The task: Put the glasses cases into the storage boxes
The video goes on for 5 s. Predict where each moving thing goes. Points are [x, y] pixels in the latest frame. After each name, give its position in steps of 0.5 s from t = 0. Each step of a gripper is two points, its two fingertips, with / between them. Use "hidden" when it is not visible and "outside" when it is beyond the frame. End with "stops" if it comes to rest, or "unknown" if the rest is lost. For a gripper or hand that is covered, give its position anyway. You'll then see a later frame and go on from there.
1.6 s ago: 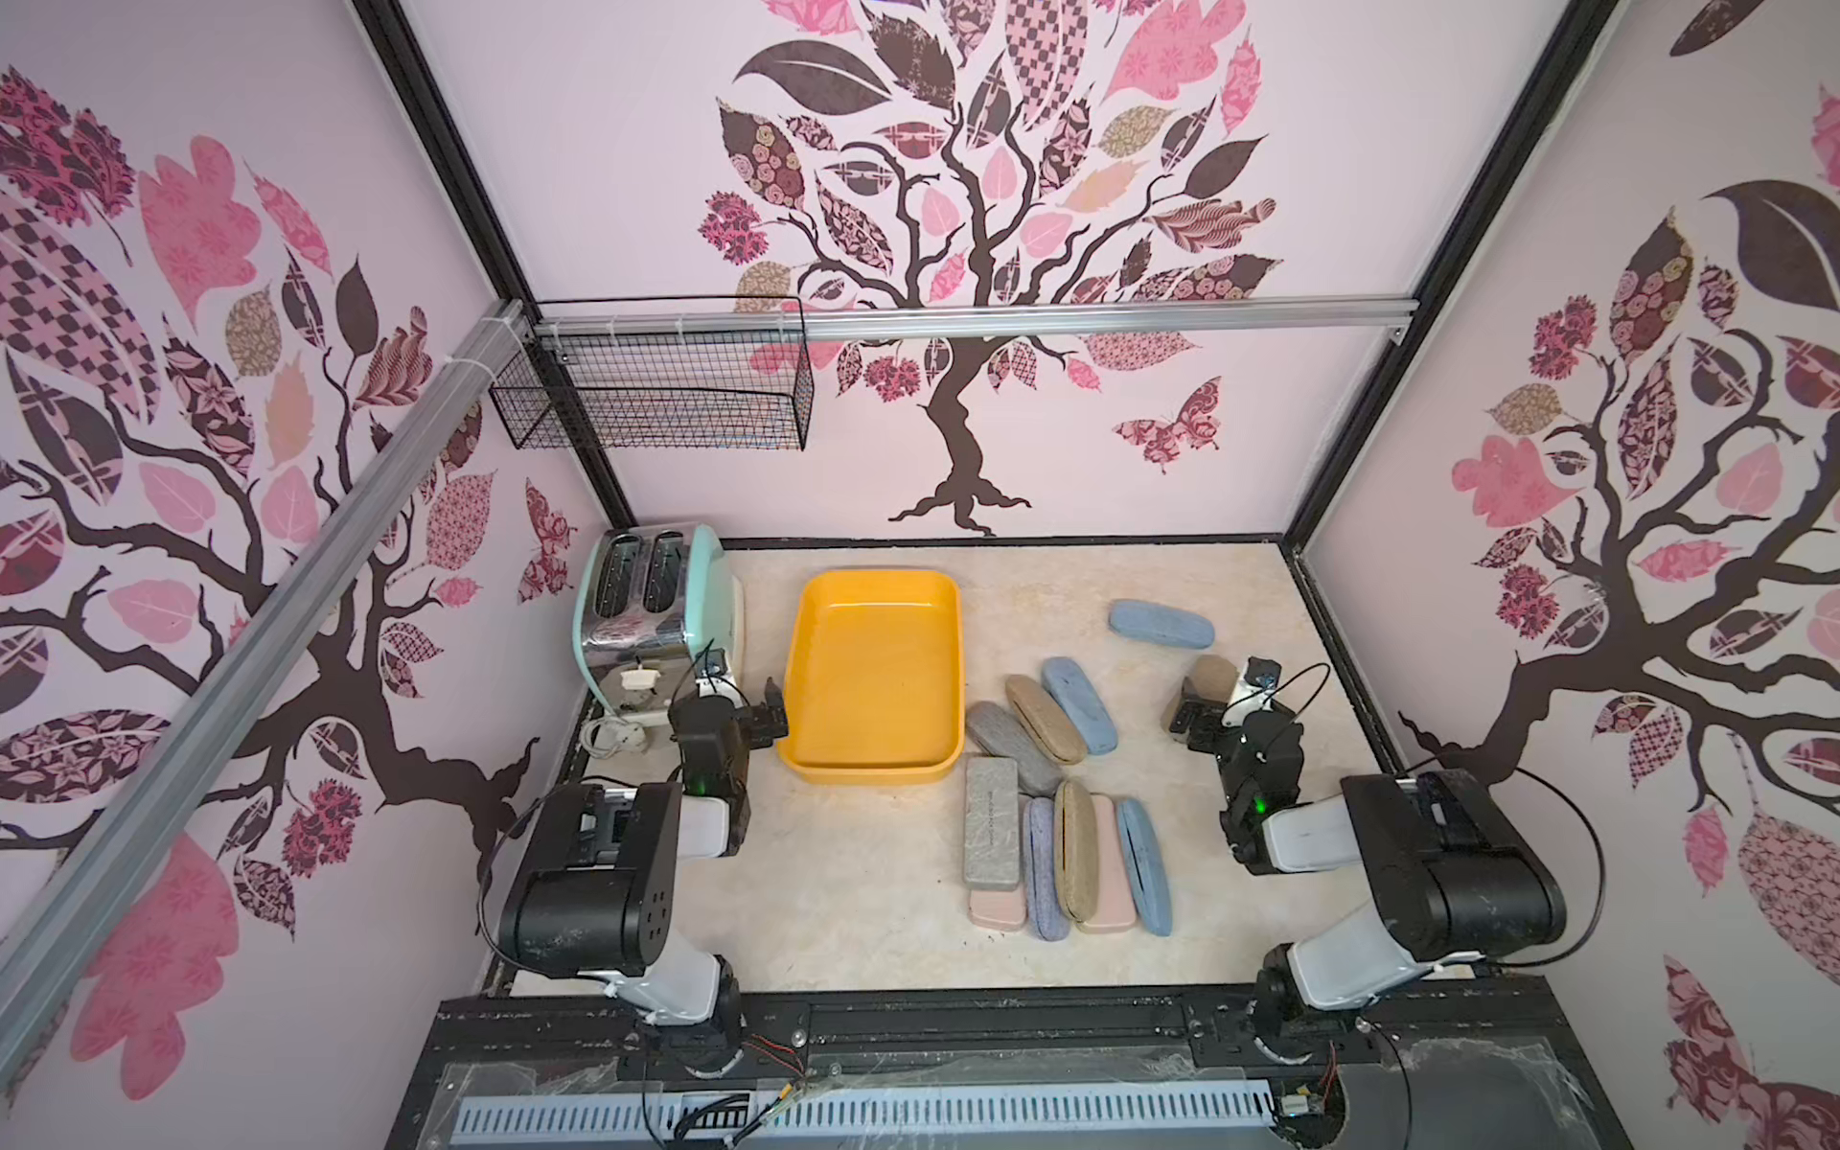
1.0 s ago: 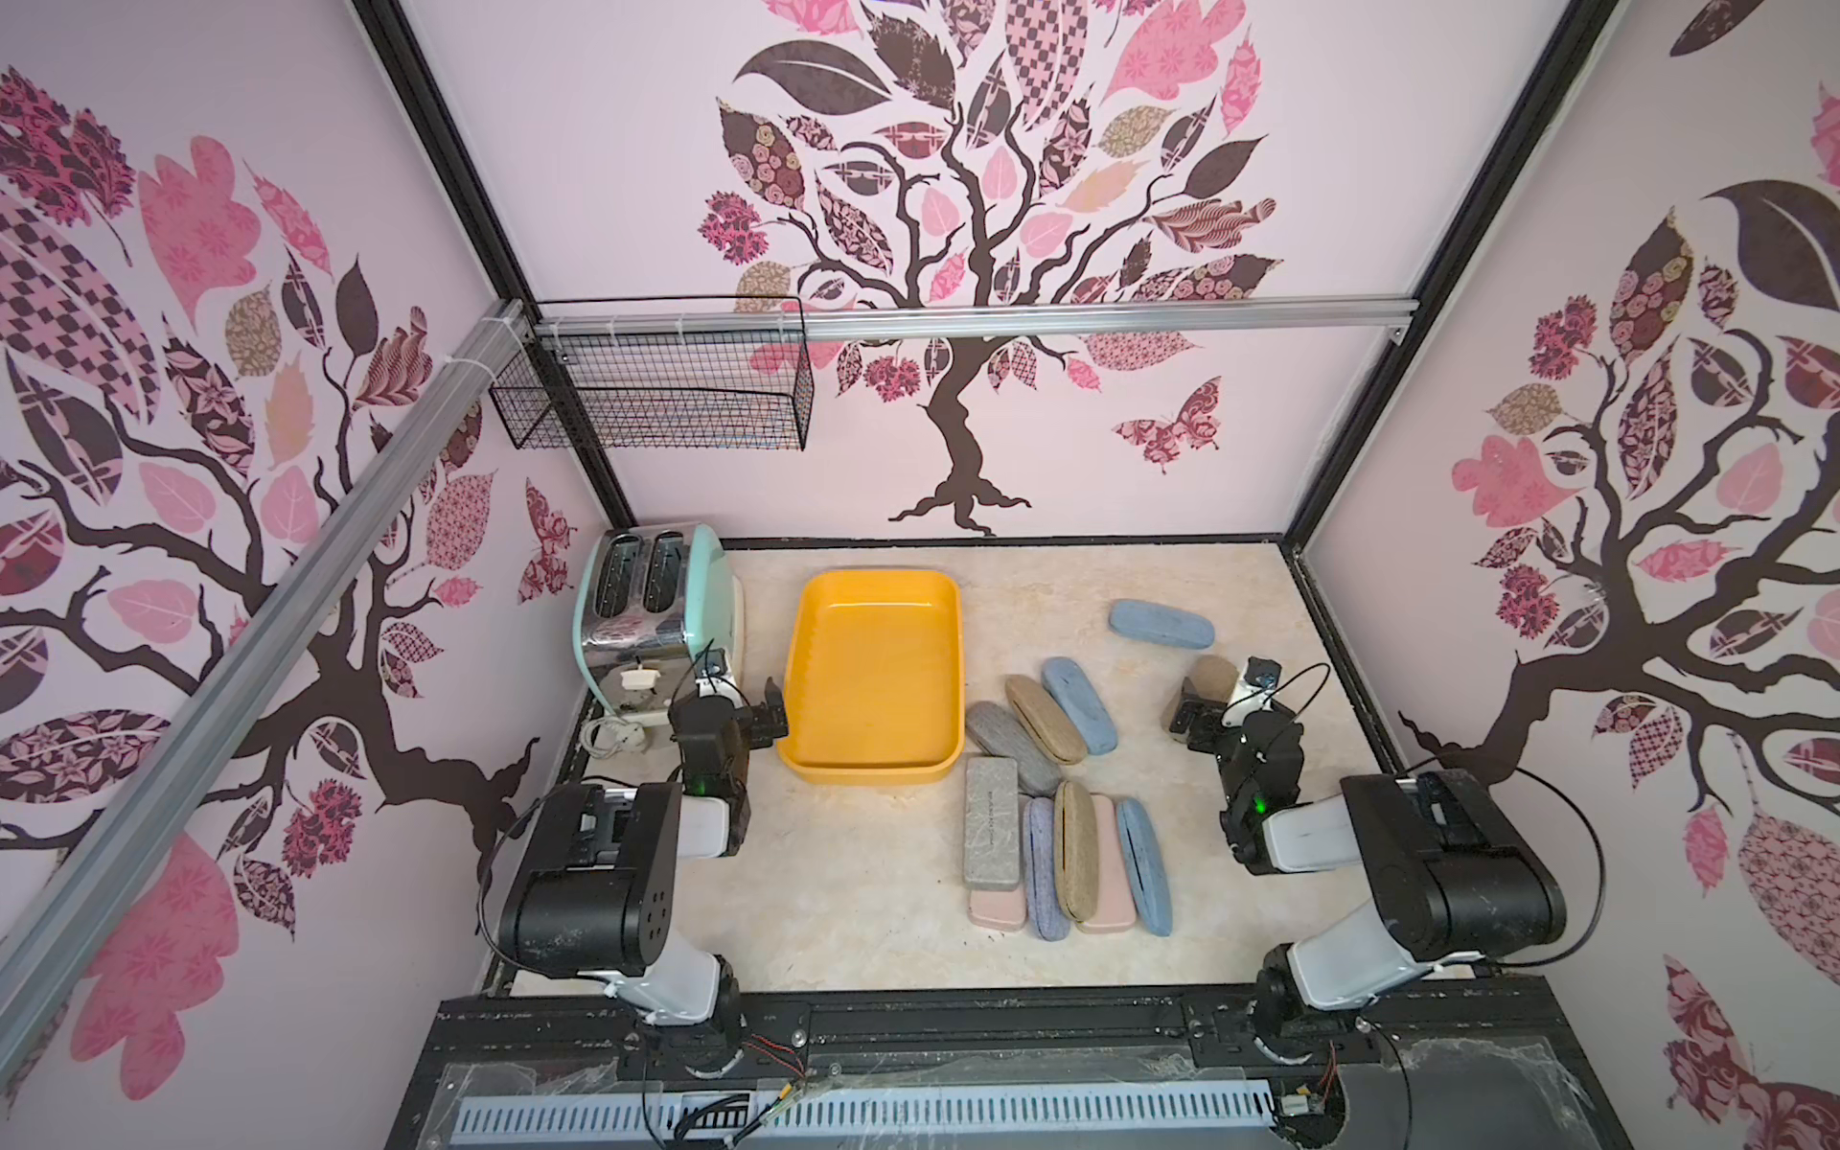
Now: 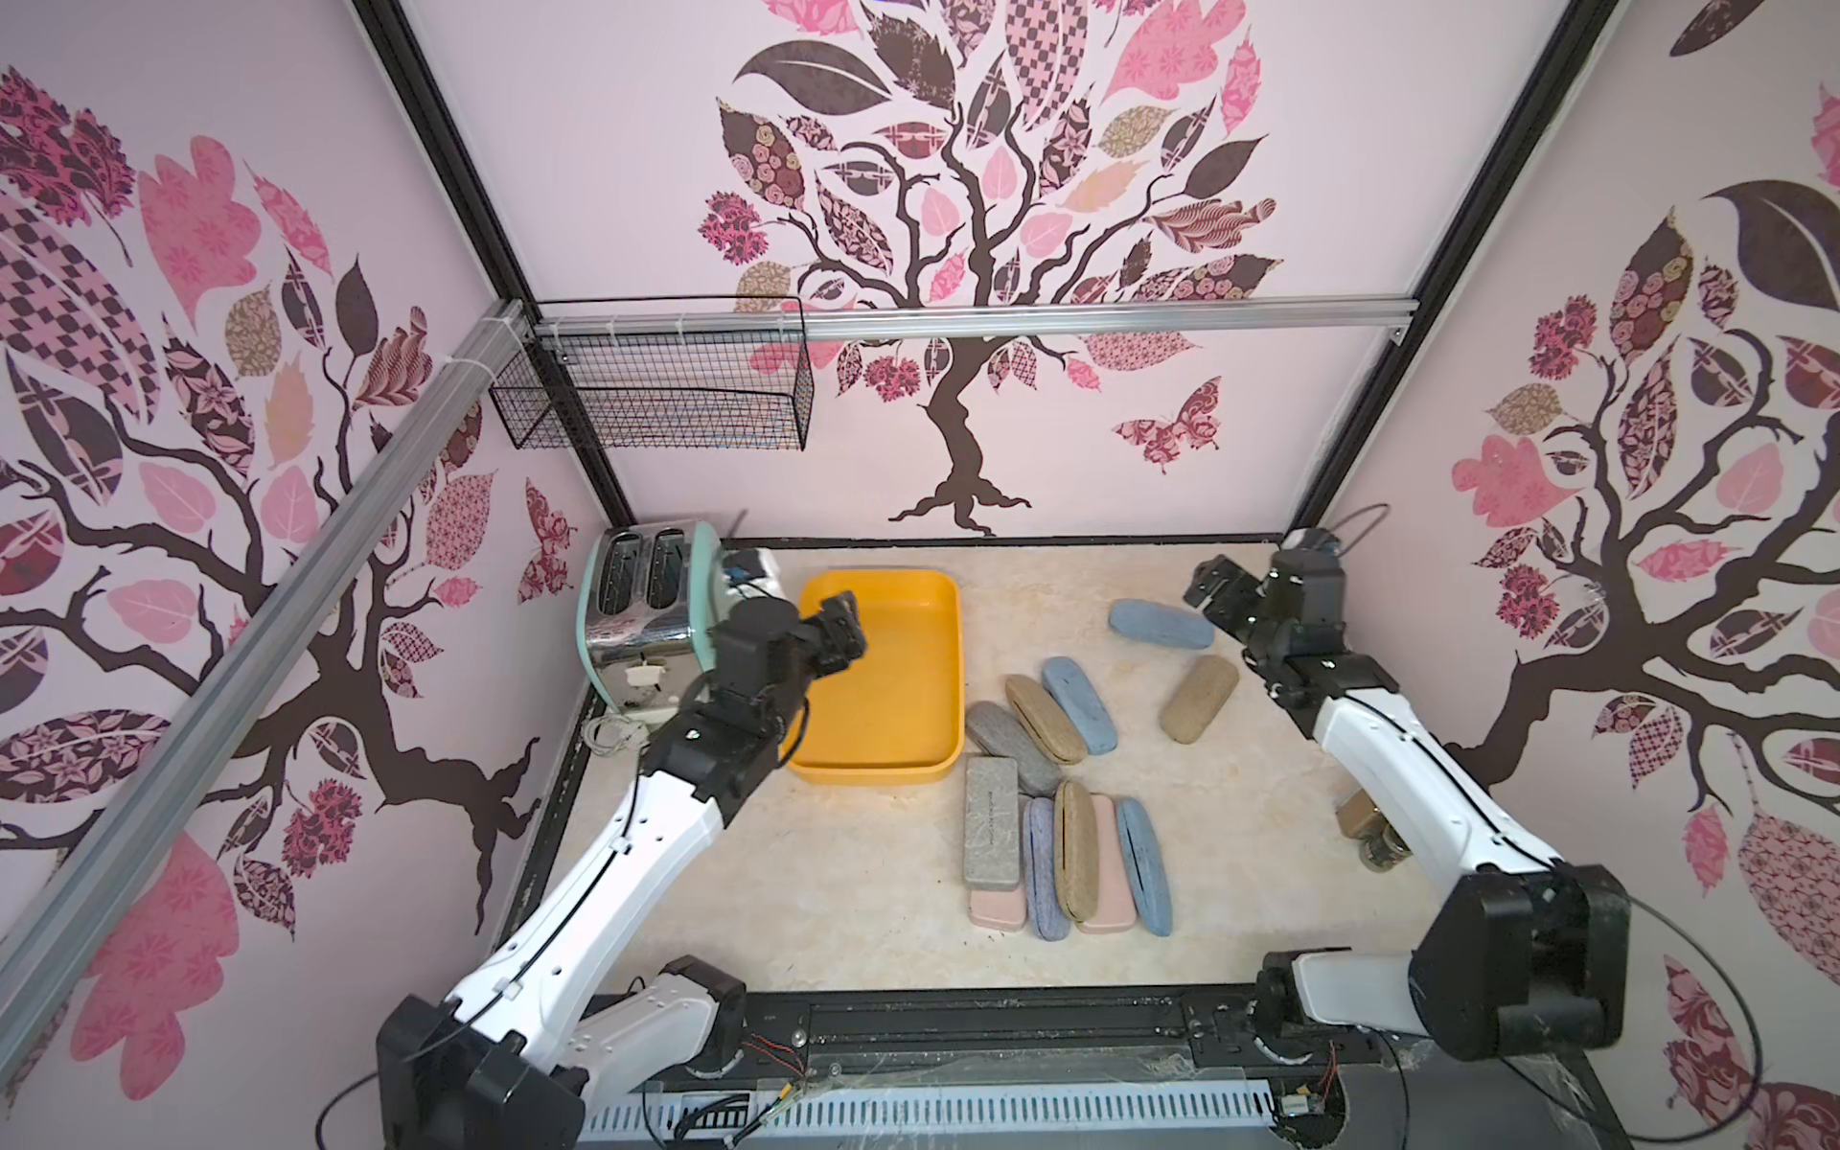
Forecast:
yellow storage box: [874, 676] [871, 694] [867, 715] [862, 750] stops
tan glasses case: [1199, 699] [1199, 699] [1199, 699] [1199, 699] [1199, 699] [1199, 699] [1199, 699] [1202, 701] [1113, 717] [940, 759] [922, 777]
robot's left gripper: [791, 618]/[848, 597] [851, 741]/[894, 725] [863, 811]/[906, 798] [844, 863]/[885, 850] [828, 760]/[875, 747] [818, 768]/[865, 757] [822, 768]/[869, 758] [810, 765]/[859, 755] [762, 752]/[812, 733] [766, 759]/[816, 738] [760, 772]/[809, 748]
robot's right gripper: [1194, 568]/[1251, 606] [1092, 700]/[1164, 722] [1139, 674]/[1218, 697] [1158, 675]/[1233, 702] [1184, 683]/[1253, 709] [1179, 667]/[1241, 693] [1178, 682]/[1230, 706] [1181, 691]/[1219, 709] [1043, 678]/[1086, 681] [913, 763]/[956, 754] [889, 771]/[931, 767]

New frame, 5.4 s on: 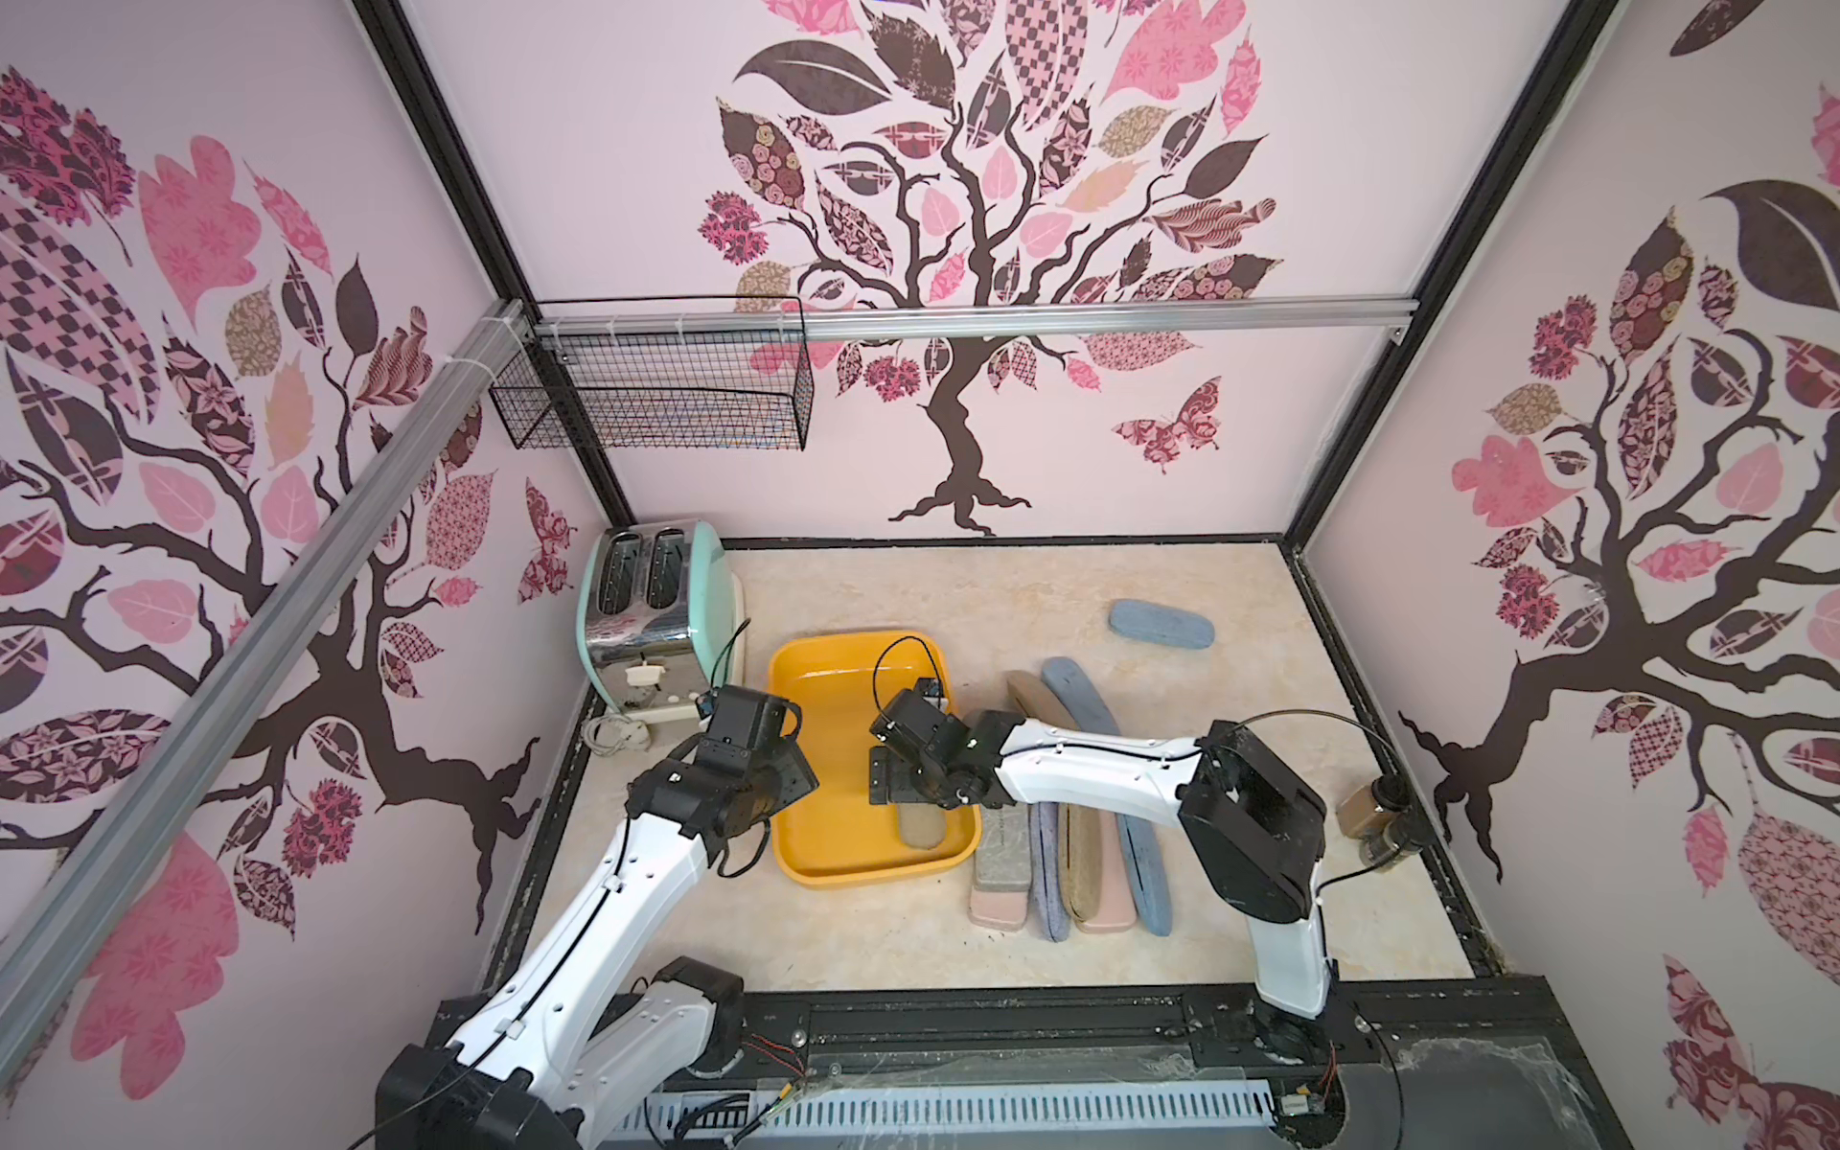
robot's left gripper: [757, 792]/[801, 766] [777, 789]/[822, 768] [947, 787]/[994, 788] [1034, 816]/[1083, 826] [1051, 825]/[1093, 834] [1068, 823]/[1107, 831] [1068, 802]/[1111, 811] [1032, 669]/[1086, 663] [1011, 692]/[1059, 688] [1007, 711]/[1055, 707] [1025, 708]/[1057, 704]
robot's right gripper: [877, 777]/[943, 777] [904, 715]/[976, 710] [1163, 723]/[1234, 754] [1182, 725]/[1252, 761] [1183, 724]/[1252, 761] [1183, 722]/[1252, 759] [1186, 719]/[1255, 756] [1189, 719]/[1258, 756] [1187, 718]/[1255, 756] [1184, 712]/[1252, 749] [1186, 703]/[1253, 740]

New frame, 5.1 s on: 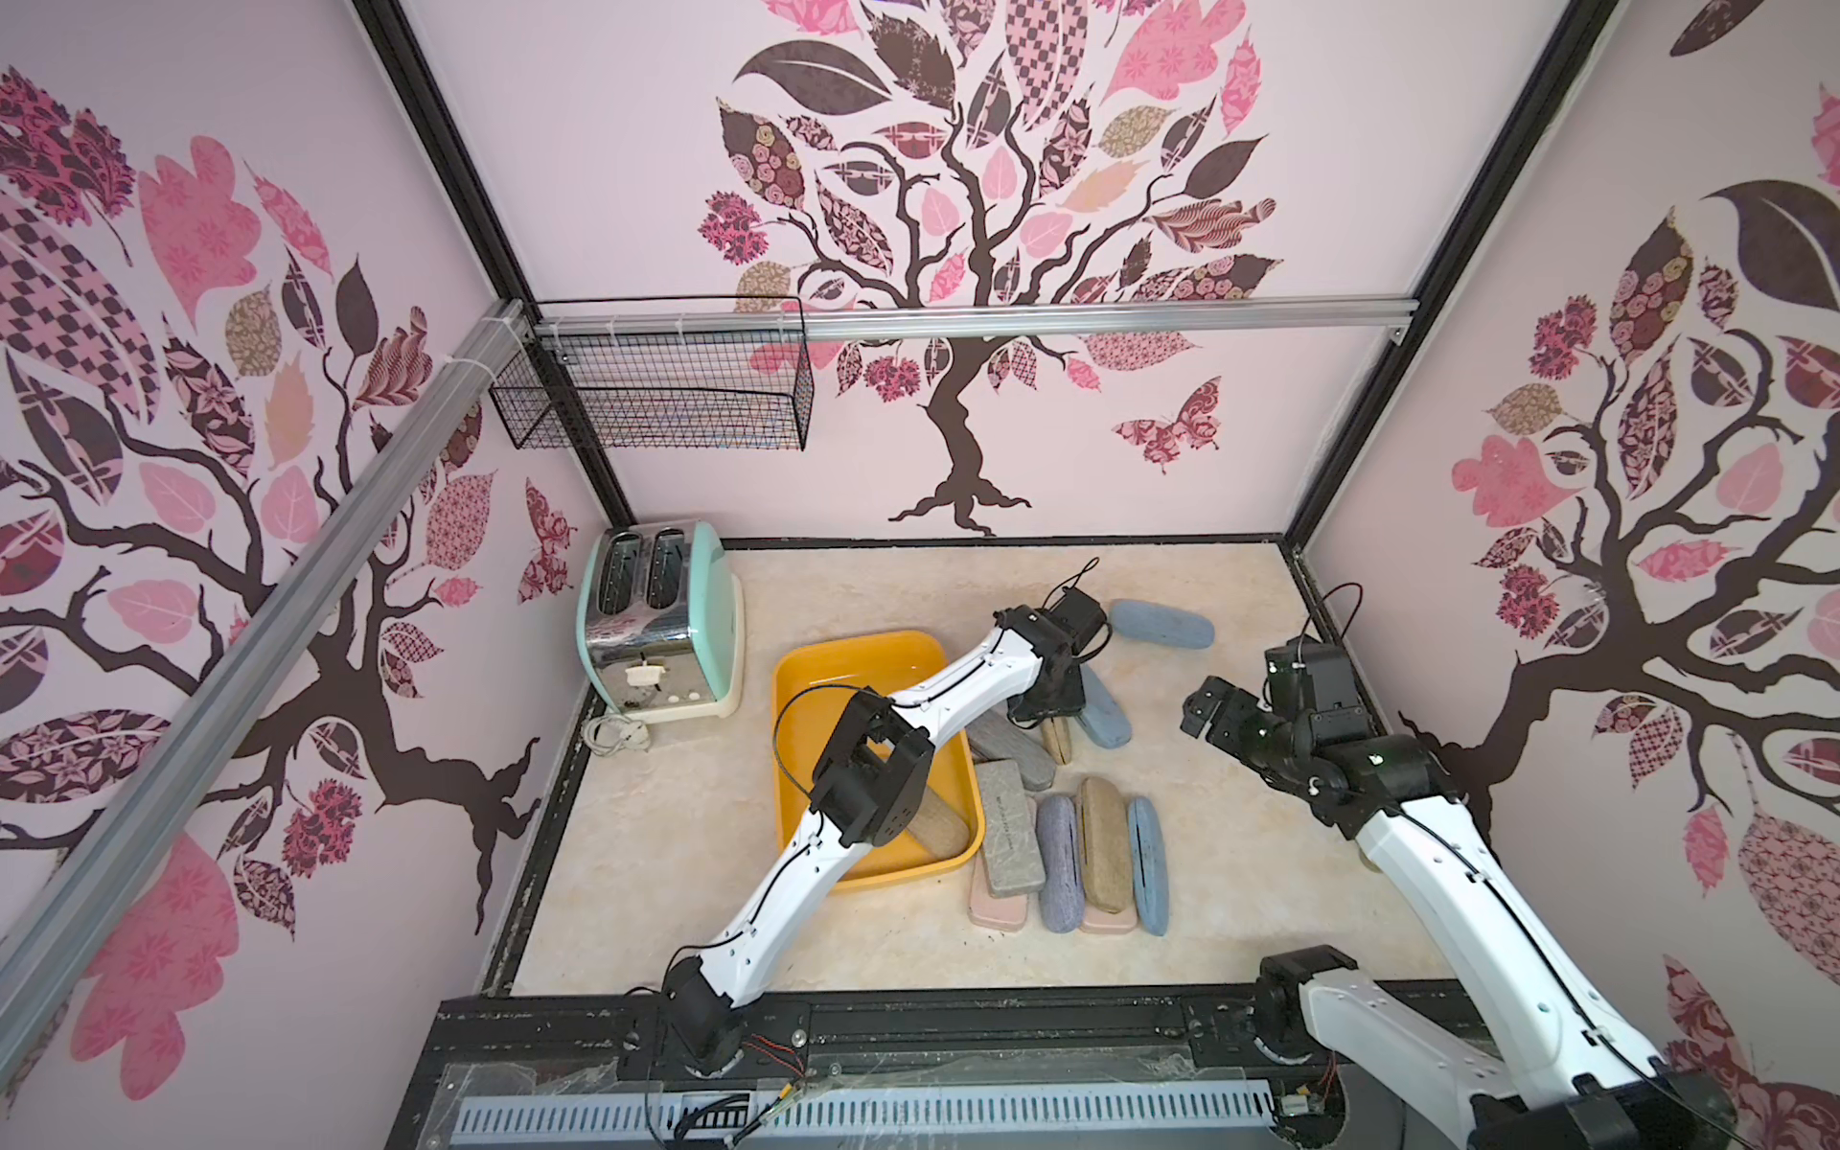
tan glasses case: [1049, 713] [1049, 647] [866, 715] [836, 764] [853, 787] [894, 785] stops
robot's left gripper: [1028, 707]/[1058, 702] [1030, 629]/[1059, 622] [837, 715]/[867, 706] [816, 758]/[845, 749] [843, 784]/[871, 776] [877, 782]/[907, 771] [854, 779]/[903, 762] [931, 741]/[978, 738] [886, 743]/[932, 737] [771, 764]/[816, 743] [847, 798]/[892, 782]
robot's right gripper: [1187, 703]/[1254, 741] [1189, 702]/[1256, 739] [1177, 709]/[1241, 745] [1164, 714]/[1225, 751] [1161, 720]/[1221, 757] [1161, 720]/[1221, 757] [1161, 717]/[1221, 755] [1155, 711]/[1217, 746] [1080, 690]/[1146, 698] [1058, 692]/[1115, 692] [1063, 697]/[1108, 697]

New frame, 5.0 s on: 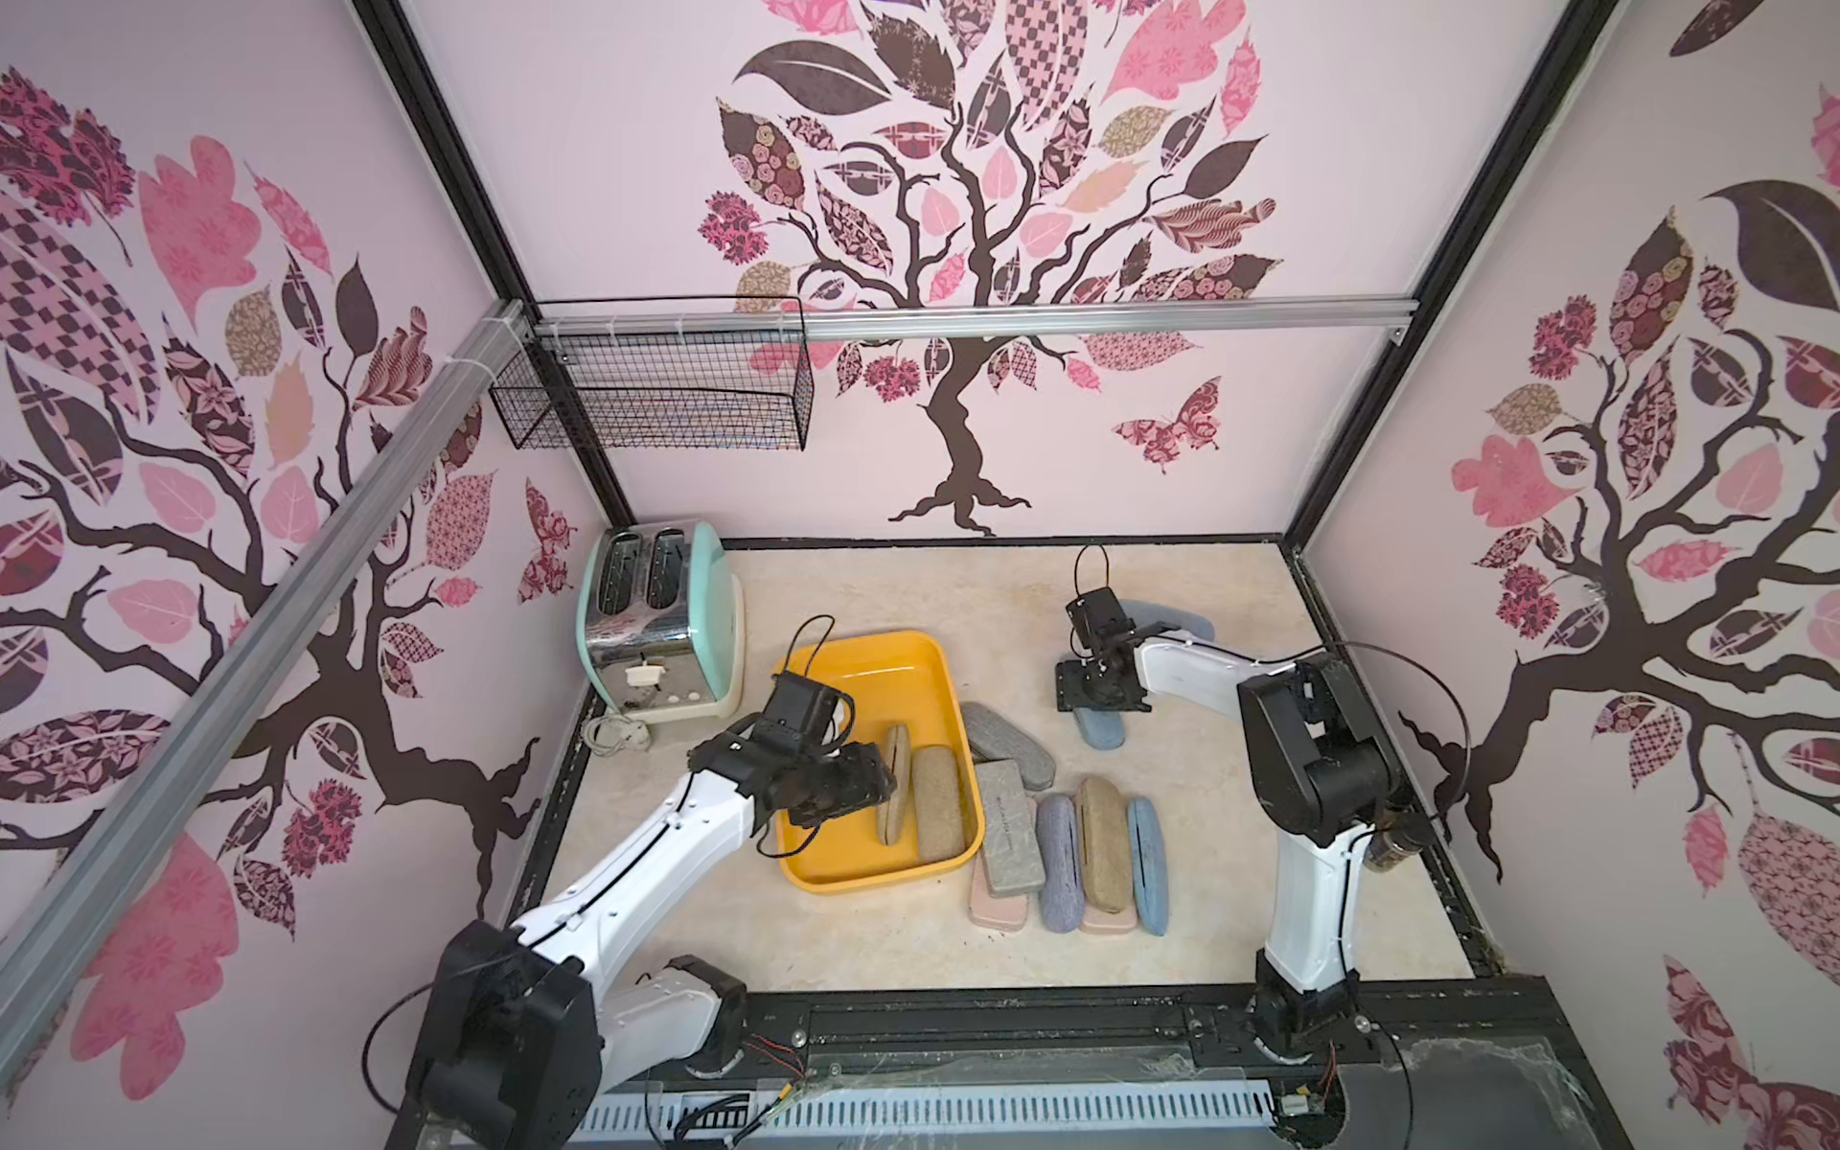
blue glasses case: [1093, 701] [1101, 704] [1110, 676] [1087, 683] [1035, 697] [932, 729] [841, 782] stops
robot's left gripper: [847, 798]/[892, 782] [868, 776]/[910, 765] [885, 766]/[906, 760] [862, 789]/[899, 769] [816, 792]/[844, 781] [777, 769]/[803, 757] [733, 768]/[759, 753] [751, 776]/[774, 762] [758, 776]/[782, 762] [773, 777]/[792, 766] [773, 778]/[792, 766]
robot's right gripper: [1063, 697]/[1108, 697] [1073, 697]/[1115, 700] [1079, 668]/[1123, 675] [1079, 666]/[1122, 675] [1017, 685]/[1060, 687] [899, 724]/[943, 715] [808, 783]/[851, 767] [804, 820]/[860, 795] [835, 782]/[885, 761] [885, 768]/[920, 758] [836, 784]/[869, 773]

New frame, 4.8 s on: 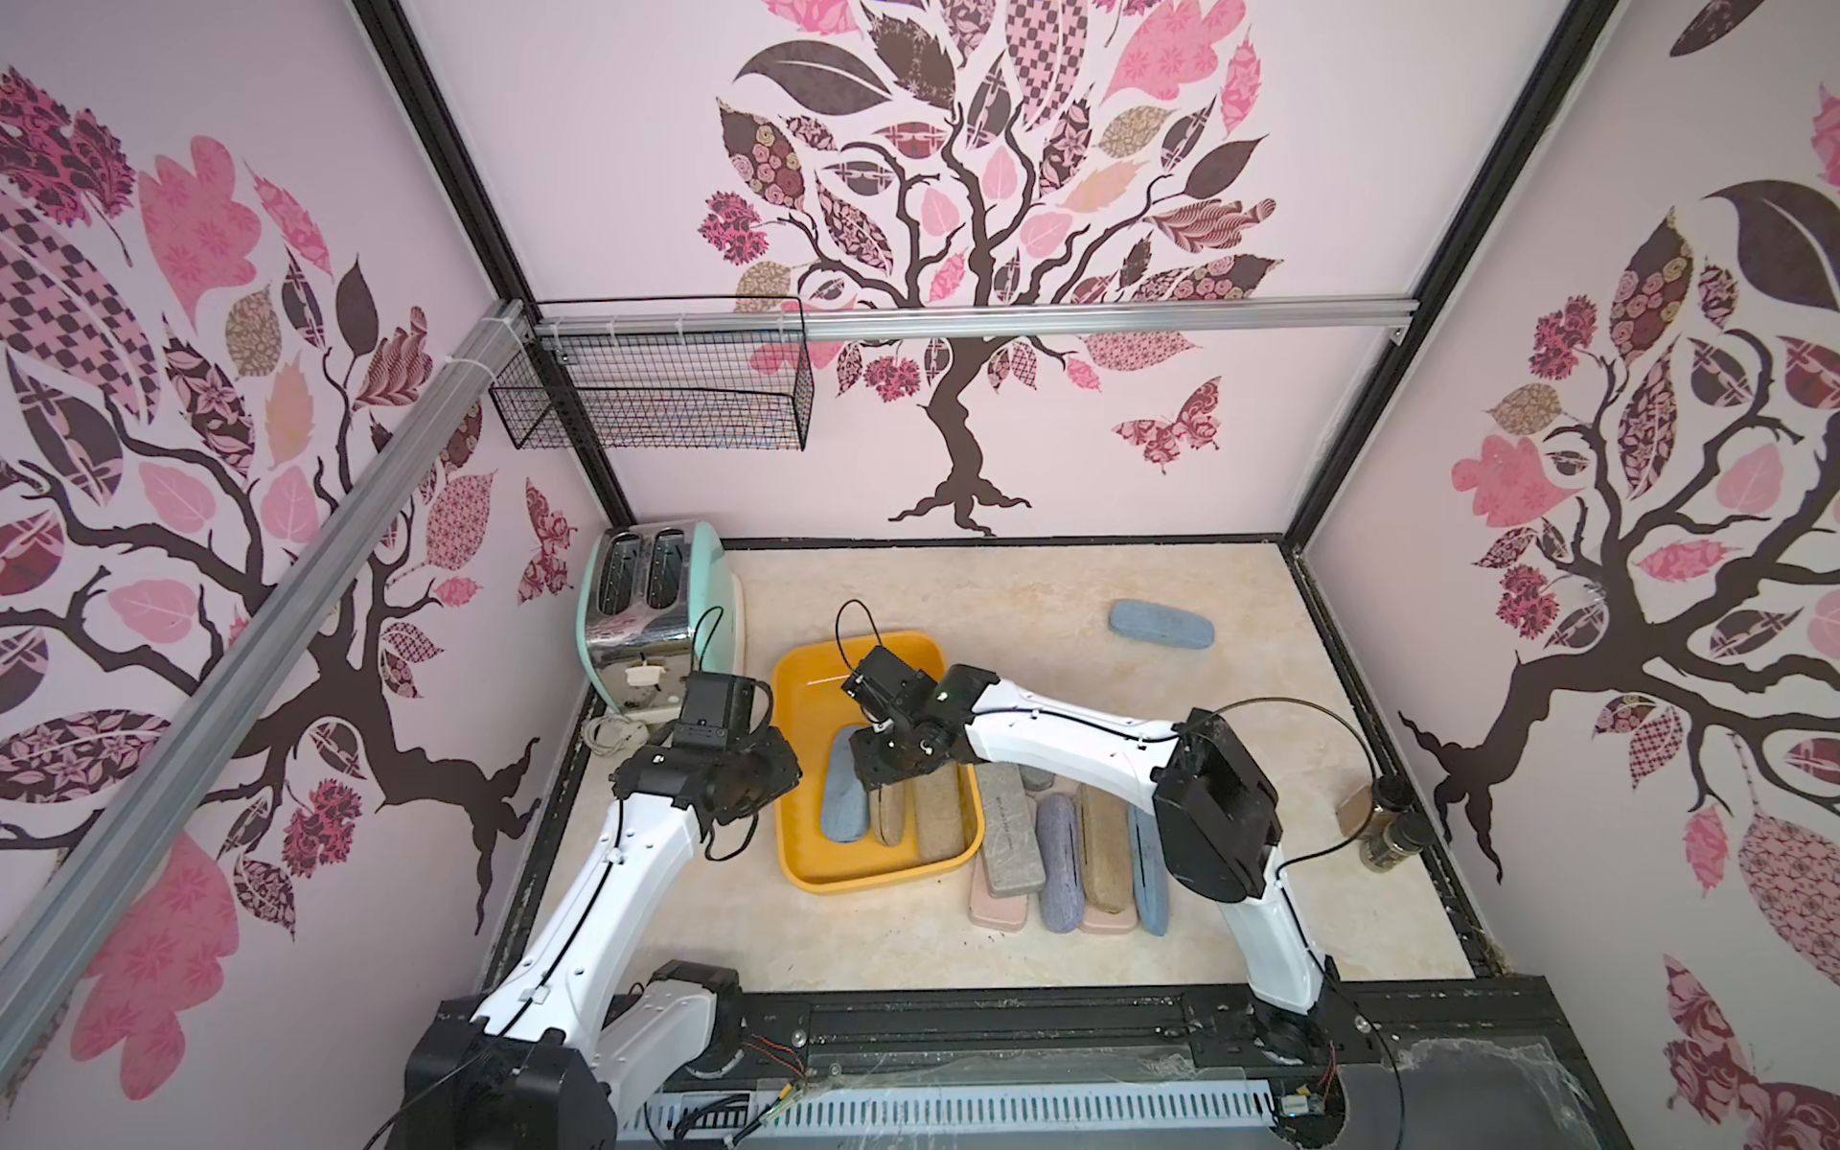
blue glasses case: [1161, 624] [1161, 624] [1161, 624] [1161, 624] [1161, 624] [1153, 641] [1143, 670] [1132, 712] [1125, 742] stops
robot's left gripper: [774, 778]/[793, 766] [773, 777]/[792, 766] [784, 783]/[802, 771] [800, 750]/[815, 742] [813, 756]/[828, 749] stops
robot's right gripper: [855, 774]/[889, 764] [830, 800]/[862, 789] [851, 732]/[891, 721] [1099, 582]/[1165, 597] [1111, 550]/[1168, 563] [1120, 598]/[1174, 612] [1110, 627]/[1165, 644] [1091, 671]/[1148, 687] [1087, 713]/[1145, 729] [1083, 742]/[1146, 750] [1095, 740]/[1145, 743]

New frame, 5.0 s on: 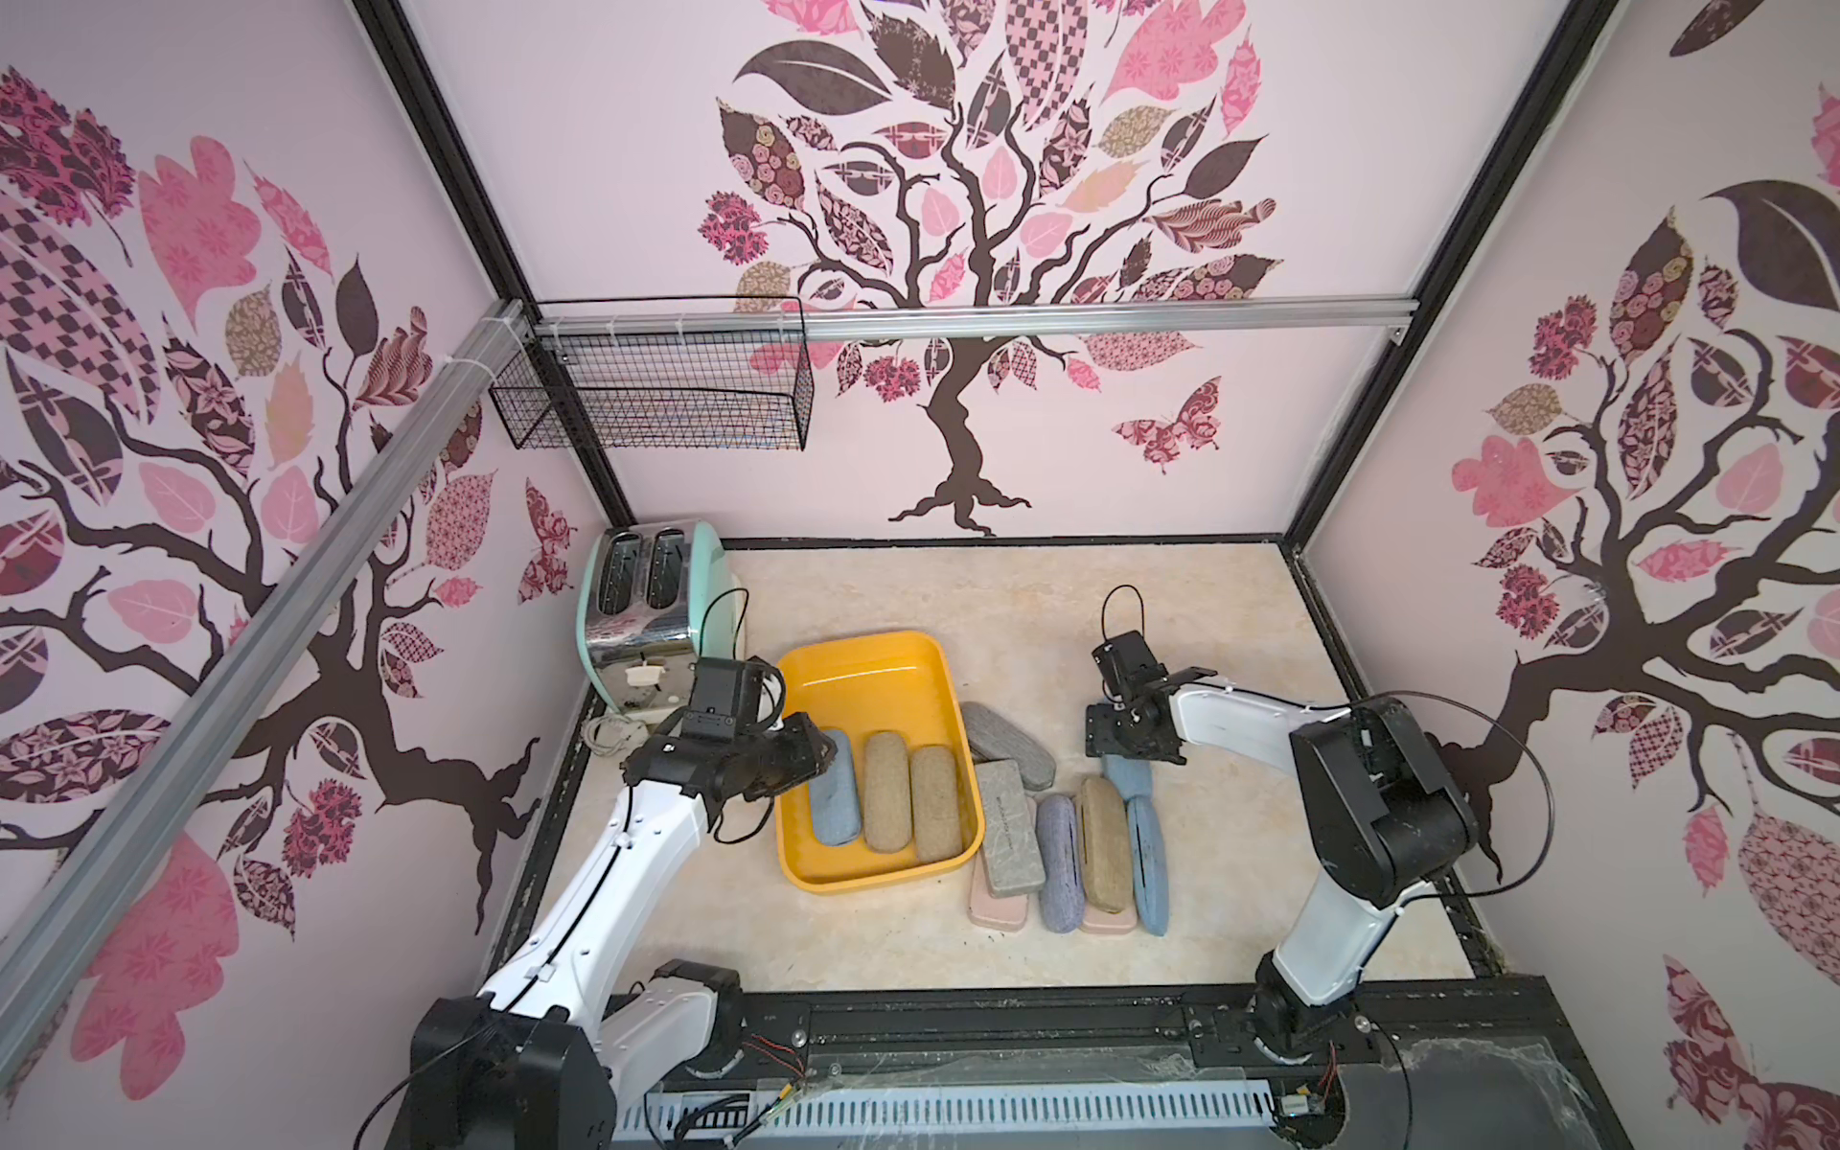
blue glasses case: [1121, 747] [1050, 728] [978, 708] [911, 693] stops
robot's right gripper: [1095, 740]/[1145, 743] [1095, 724]/[1141, 726] [893, 657]/[942, 644] [892, 698]/[933, 685] [875, 673]/[909, 662] [889, 689]/[912, 680] [882, 698]/[911, 688] [900, 689]/[931, 680] stops

